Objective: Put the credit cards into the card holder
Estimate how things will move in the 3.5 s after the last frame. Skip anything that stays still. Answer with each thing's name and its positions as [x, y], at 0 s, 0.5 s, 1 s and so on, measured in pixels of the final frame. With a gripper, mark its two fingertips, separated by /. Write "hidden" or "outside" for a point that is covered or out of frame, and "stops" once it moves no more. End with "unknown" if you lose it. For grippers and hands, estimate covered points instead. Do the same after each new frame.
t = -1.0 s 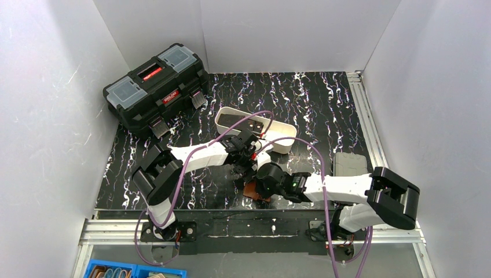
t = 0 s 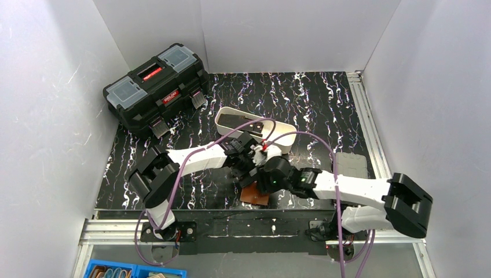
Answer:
brown leather card holder: [255, 194] [245, 198] stops
robot's left gripper: [239, 167]/[247, 185] [219, 131]/[231, 148] [165, 128]/[184, 131] [166, 140]/[185, 141] [171, 142]/[188, 144] [171, 140]/[189, 141] [168, 139]/[187, 139] [174, 141]/[193, 144]
robot's right gripper: [257, 186]/[267, 182] [268, 161]/[290, 158] [307, 120]/[330, 126] [325, 127]/[347, 134] [332, 123]/[353, 130] [333, 122]/[353, 131] [334, 131]/[354, 138] [326, 131]/[347, 134]

